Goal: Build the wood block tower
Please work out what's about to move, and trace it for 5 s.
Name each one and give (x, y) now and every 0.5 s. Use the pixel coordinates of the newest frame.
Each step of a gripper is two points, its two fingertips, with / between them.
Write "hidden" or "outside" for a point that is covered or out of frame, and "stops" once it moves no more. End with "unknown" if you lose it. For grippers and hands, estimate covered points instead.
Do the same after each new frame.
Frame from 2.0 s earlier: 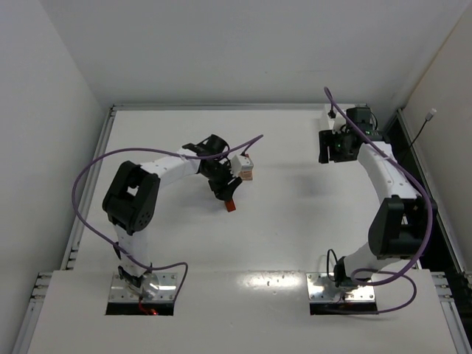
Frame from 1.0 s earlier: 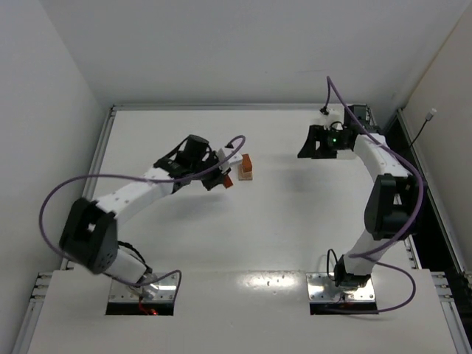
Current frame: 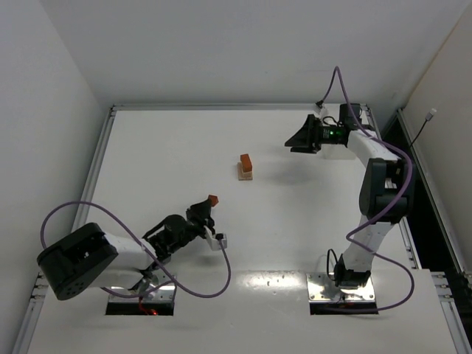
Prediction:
reddish-brown triangular block: (212, 201) (225, 204) (228, 207) (228, 210) (229, 211) (230, 210) (234, 200) stops
robot's left gripper: (213, 205)/(213, 206) (225, 207)/(225, 208) (229, 210)/(229, 211) (228, 213)/(228, 214) (229, 210)/(227, 217) (228, 203)/(226, 217) (229, 185)/(235, 202) (246, 170)/(251, 185) (241, 161)/(250, 168) (226, 188)/(237, 194) (228, 192)/(238, 197)
robot's right gripper: (285, 145)/(289, 149) (259, 150)/(258, 151) (261, 152)/(259, 153) (262, 152)/(259, 154) (260, 157)/(257, 160) (260, 157)/(257, 159) (260, 155)/(257, 157) (260, 155)/(257, 157) (261, 154)/(258, 157) (274, 150)/(272, 153) (281, 151)/(279, 155)

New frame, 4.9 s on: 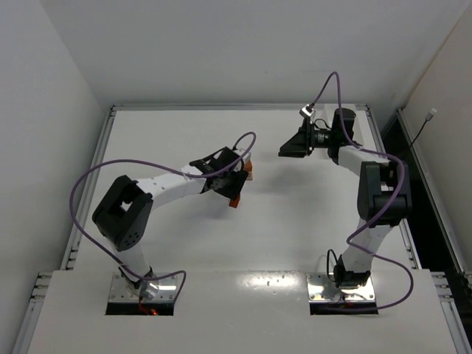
reddish-brown triangular block: (235, 199) (235, 199) hidden hidden (255, 156) (249, 150) (247, 147) stops
robot's left gripper: (228, 192)/(238, 197) (232, 199)/(242, 205) (231, 201)/(241, 205) (235, 199)/(239, 201) (255, 160)/(258, 162) (247, 156)/(248, 156) (246, 153)/(245, 154) (242, 158)/(241, 158) stops
robot's right gripper: (281, 151)/(279, 155) (284, 152)/(282, 156) (285, 152)/(282, 155) (284, 156)/(282, 160) (286, 163)/(293, 164) (277, 145)/(277, 142) (263, 150)/(261, 148) (257, 150)/(255, 147) (254, 152)/(251, 149) (250, 154)/(247, 151) (248, 153)/(245, 152)

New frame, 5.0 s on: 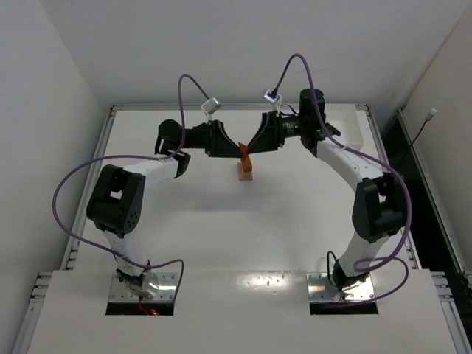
reddish-brown triangular block: (244, 150) (243, 149) (242, 149) (247, 148) (256, 146) (252, 149) (247, 152) (245, 153) (242, 152) (243, 154) (246, 159)
robot's left gripper: (243, 158)/(242, 158) (242, 157)/(242, 157) (243, 157)/(242, 158) (211, 141)/(219, 142) (168, 149)/(187, 148) (159, 156)/(183, 153) (159, 157)/(182, 154) (159, 157)/(182, 154) (160, 159)/(183, 156) stops
robot's right gripper: (248, 153)/(245, 152) (246, 152)/(245, 151) (246, 153)/(244, 153) (254, 148)/(254, 148) (262, 152)/(266, 150) (248, 146)/(252, 145) (244, 150)/(248, 149) (242, 153)/(246, 152) (238, 147)/(242, 146) (240, 153)/(244, 152) (243, 158)/(248, 156)

